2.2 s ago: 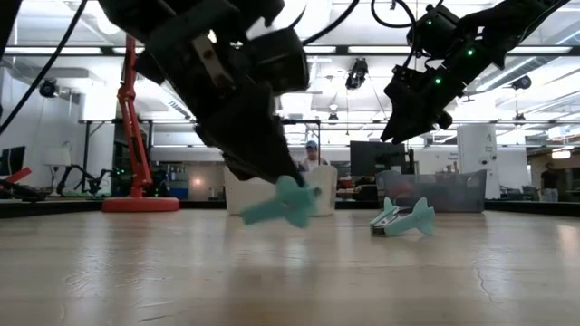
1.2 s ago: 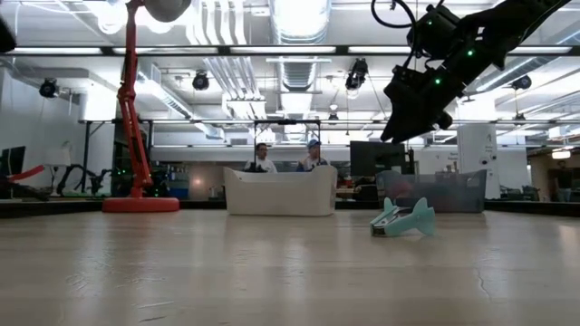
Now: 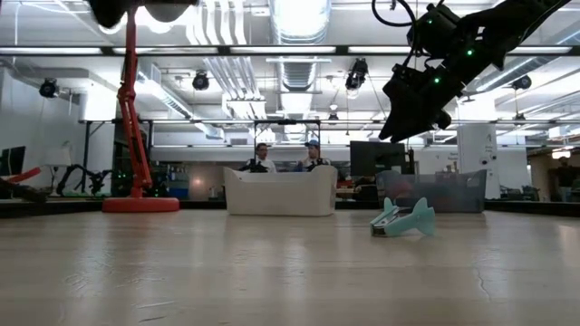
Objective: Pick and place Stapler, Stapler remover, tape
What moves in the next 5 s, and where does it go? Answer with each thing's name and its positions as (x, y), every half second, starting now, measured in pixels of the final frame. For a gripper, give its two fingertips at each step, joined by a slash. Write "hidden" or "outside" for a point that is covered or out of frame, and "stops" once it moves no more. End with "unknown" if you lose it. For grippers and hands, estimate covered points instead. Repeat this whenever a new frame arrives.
mint green staple remover: (402, 218) (402, 218) (402, 218) (402, 218) (402, 218) (404, 218) (403, 218) (393, 218) (303, 175) (83, 23) hidden
robot's left gripper: outside (305, 106)/(310, 99) (357, 146)/(376, 132) (366, 176)/(386, 165) (367, 179)/(387, 168) (367, 190)/(388, 179) (375, 184)/(387, 177) (382, 180)/(382, 179) (315, 134)/(315, 134) (132, 3)/(132, 3) outside

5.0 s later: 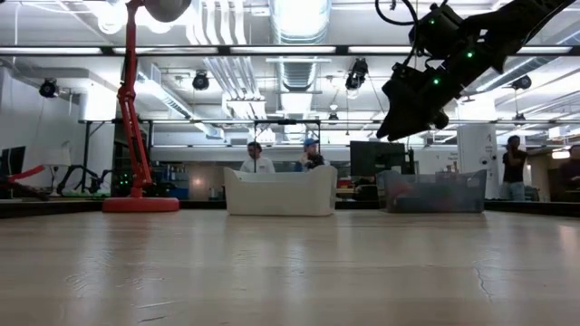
robot's left gripper: outside outside (33, 22)/outside (198, 83)/(198, 83) (244, 100)/(244, 99) (190, 64)/(190, 64) (164, 52)/(163, 51) (152, 62)/(151, 61) (152, 80)/(151, 79) stops
robot's right gripper: (378, 140)/(389, 142) (374, 134)/(385, 138) (374, 135)/(385, 138) (366, 128)/(371, 132) (361, 117)/(361, 117) (376, 97)/(376, 97) (406, 104)/(406, 104) (424, 97)/(424, 97) (426, 111)/(426, 111) stops

